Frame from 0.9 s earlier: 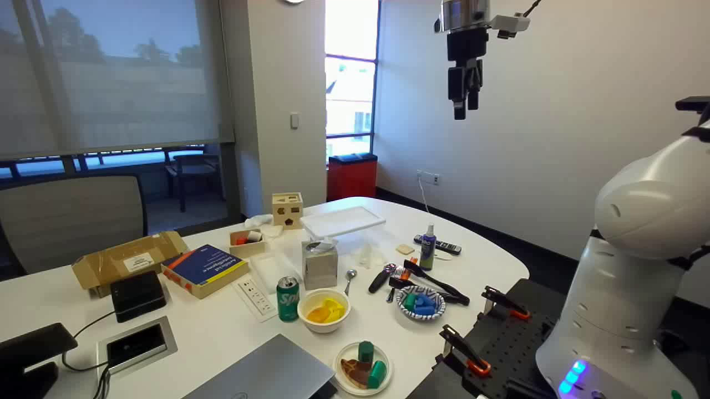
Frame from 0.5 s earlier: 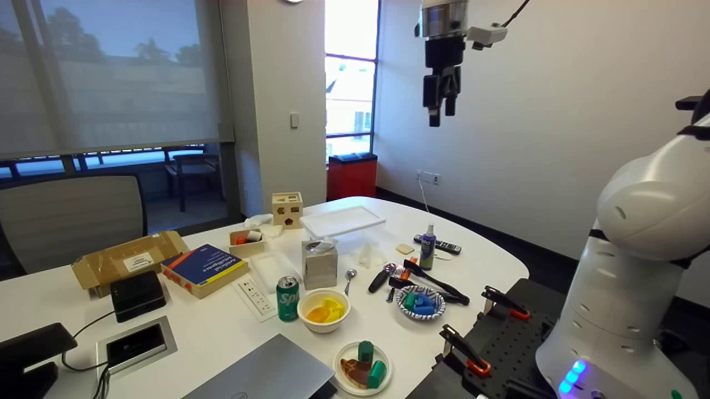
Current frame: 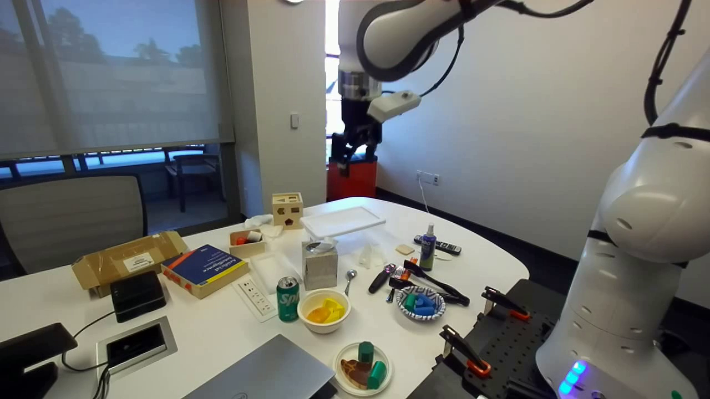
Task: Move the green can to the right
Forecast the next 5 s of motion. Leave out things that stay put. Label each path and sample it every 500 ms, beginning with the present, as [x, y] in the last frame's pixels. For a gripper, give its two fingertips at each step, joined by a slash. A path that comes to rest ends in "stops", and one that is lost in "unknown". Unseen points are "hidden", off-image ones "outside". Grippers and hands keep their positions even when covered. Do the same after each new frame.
green soda can: [288, 299] [288, 299] [288, 299] [288, 299] [288, 299] [288, 299] [287, 297] [282, 289] [288, 268] [329, 240] [386, 233]
gripper: [367, 163]/[344, 176] [315, 223]/[289, 239] [297, 266]/[270, 282] [294, 269]/[266, 282] [302, 277]/[274, 289] [302, 282]/[274, 293] [299, 286]/[277, 295] [298, 286]/[277, 294] [291, 256]/[269, 263] [337, 225]/[317, 233] [396, 223]/[376, 227]

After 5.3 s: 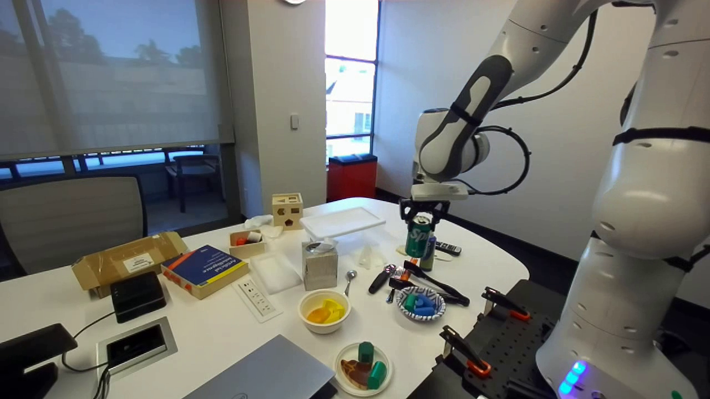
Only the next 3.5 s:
green soda can: [418, 236] [466, 235] [472, 232] [462, 241] [461, 254] [452, 259] [446, 260] [444, 260]
gripper: [431, 229]/[411, 229] [486, 232]/[465, 229] [487, 231]/[467, 226] [476, 236]/[456, 232] [473, 252]/[454, 249] [479, 250]/[453, 246] [487, 236]/[460, 233] [488, 213]/[461, 214]

